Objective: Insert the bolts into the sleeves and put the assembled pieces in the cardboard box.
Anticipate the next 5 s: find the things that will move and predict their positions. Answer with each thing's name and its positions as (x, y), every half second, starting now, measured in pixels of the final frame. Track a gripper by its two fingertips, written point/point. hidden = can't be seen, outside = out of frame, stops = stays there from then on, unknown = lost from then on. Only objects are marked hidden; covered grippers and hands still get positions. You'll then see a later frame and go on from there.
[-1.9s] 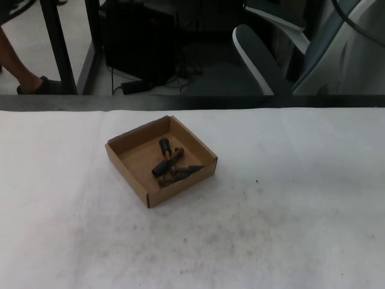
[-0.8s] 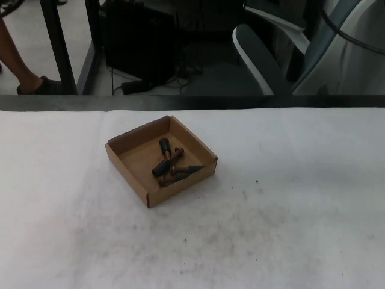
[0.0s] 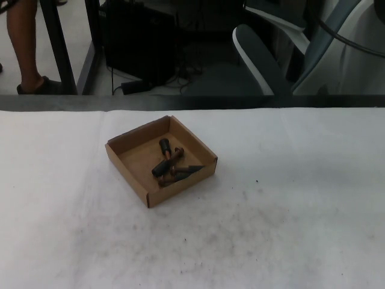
rusty bolt: hidden hidden hidden hidden (298, 186) (311, 226) (316, 252) (314, 249) (298, 222) (264, 143) (230, 64)
black sleeve: hidden hidden hidden hidden hidden hidden (190, 34) (190, 46) (189, 44) (183, 35) (177, 26)
left gripper: outside outside outside outside outside outside (200, 37)/(195, 30) (199, 49)/(195, 41) (198, 47)/(194, 39) (193, 39)/(188, 31) (187, 30)/(183, 23)
right gripper: outside outside outside outside (295, 193)/(302, 186) (307, 231)/(314, 224) (305, 248)/(316, 242) (297, 246)/(312, 237) (293, 234)/(303, 228) outside outside

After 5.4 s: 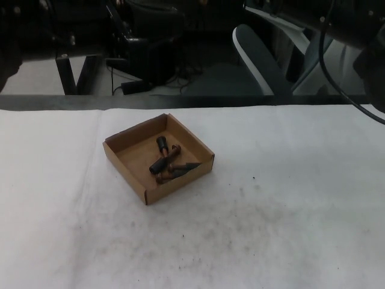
rusty bolt: (203, 1) (193, 2) (191, 2) (190, 3) (189, 3) (188, 2) (179, 7) (163, 14) (148, 20) (138, 41) (137, 84)
black sleeve: (172, 19) (174, 19) (176, 20) (179, 21) (180, 22) (180, 20) (176, 17) (163, 15) (150, 14) (142, 31) (140, 75)
left gripper: (183, 23)/(178, 16) (184, 23)/(180, 16) (187, 24)/(182, 17) (188, 26)/(184, 18) (189, 27)/(185, 19) (190, 24)/(185, 17) (187, 20)/(183, 13) (174, 17)/(169, 10) (161, 14)/(156, 8) (152, 30)/(148, 23) (150, 74)/(149, 67)
right gripper: outside outside outside outside outside outside (183, 2)/(187, 0) (178, 2)/(182, 0) (173, 3)/(178, 0) (182, 32)/(188, 30) (211, 105)/(222, 104)

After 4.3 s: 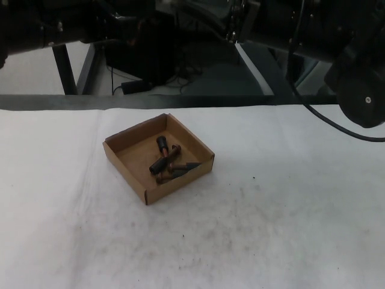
rusty bolt: (139, 24) (138, 67) (136, 110) (136, 145) (140, 148) (142, 153) (141, 160) (150, 158) stops
black sleeve: (143, 13) (141, 58) (139, 102) (138, 138) (142, 141) (143, 146) (141, 154) (151, 154) stops
left gripper: (153, 12)/(148, 6) (151, 56)/(149, 49) (149, 101)/(150, 92) (148, 137)/(152, 128) (150, 141)/(155, 132) (150, 141)/(154, 131) (146, 134)/(147, 122) (109, 88)/(111, 75) (55, 83)/(54, 67) outside outside
right gripper: (170, 3)/(175, 1) (199, 76)/(209, 75) (228, 149)/(242, 149) (251, 208)/(269, 208) (254, 207)/(272, 207) (258, 205)/(276, 205) (264, 202)/(282, 202) (281, 141)/(299, 144) (338, 73)/(340, 60) outside outside

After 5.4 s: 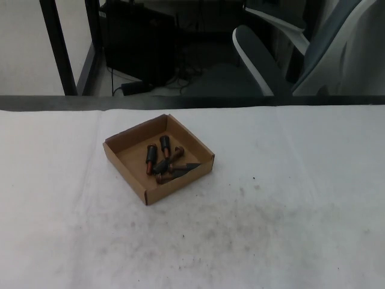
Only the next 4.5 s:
right gripper: outside (369, 256)/(374, 243) (365, 257)/(382, 246) (364, 260)/(375, 249) (361, 265)/(367, 253) stops

